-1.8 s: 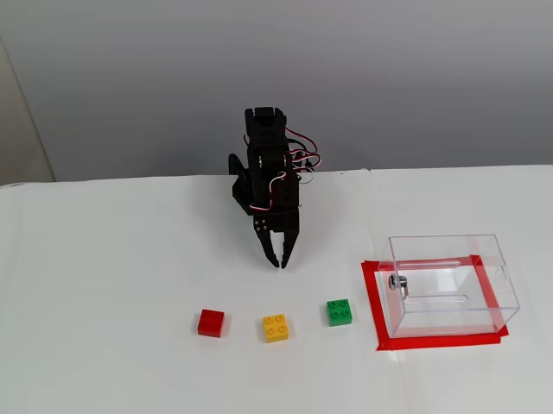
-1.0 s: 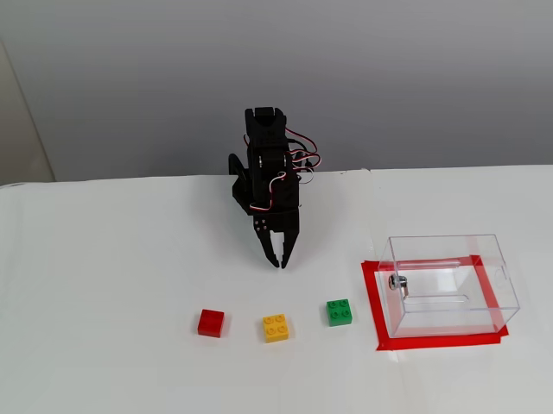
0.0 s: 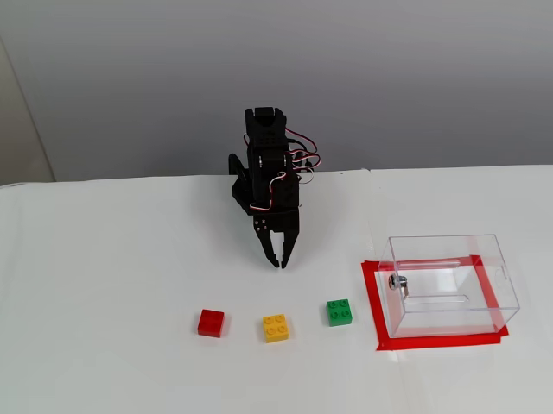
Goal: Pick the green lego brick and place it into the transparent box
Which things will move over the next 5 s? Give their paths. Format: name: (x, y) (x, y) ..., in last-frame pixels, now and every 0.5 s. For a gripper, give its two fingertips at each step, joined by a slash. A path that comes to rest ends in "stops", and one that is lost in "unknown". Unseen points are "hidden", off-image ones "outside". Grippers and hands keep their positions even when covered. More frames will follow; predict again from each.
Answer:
black robot gripper: (277, 267)/(283, 267) (277, 267)/(283, 267) (277, 267)/(283, 267) (277, 266)/(283, 267) (278, 260)/(284, 260) (303, 260)/(309, 260) (327, 263)/(333, 262) (348, 277)/(353, 275) (346, 285)/(355, 284) (311, 301)/(356, 292) (317, 309)/(363, 299)

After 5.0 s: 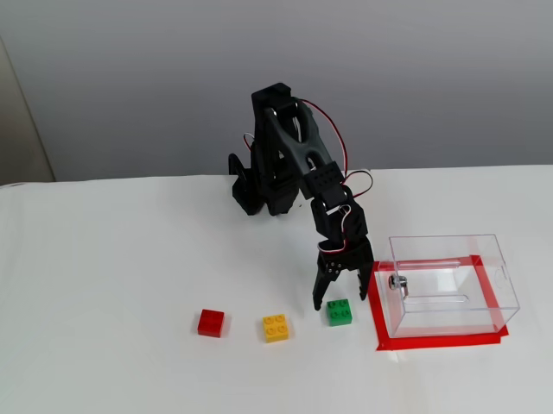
green lego brick: (339, 312) (339, 312) (345, 311) (349, 309) (346, 300) (342, 292) (347, 282) (382, 267) (410, 248) (441, 258) (458, 261)
black robot gripper: (317, 309)/(363, 299) (319, 319)/(364, 310) (329, 320)/(364, 311) (337, 319)/(363, 311) (333, 312)/(360, 302) (330, 304)/(356, 293) (334, 295)/(360, 283) (372, 281)/(395, 262) (402, 263)/(420, 240) (435, 273)/(451, 249) (455, 277)/(467, 253)

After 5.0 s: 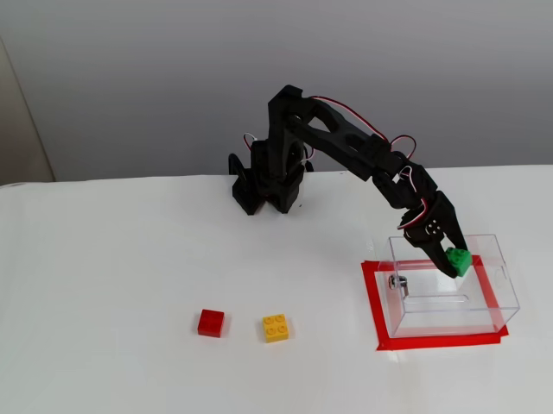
green lego brick: (458, 261) (457, 275) (457, 285) stops
black robot gripper: (455, 277)/(467, 253) (455, 277)/(467, 253) (456, 274)/(467, 254) (453, 261)/(458, 257) (410, 260)/(415, 257) (349, 263)/(355, 261) (305, 261)/(311, 260) (283, 263)/(289, 263) (269, 276)/(276, 277) (270, 279)/(276, 280) (272, 272)/(277, 273)

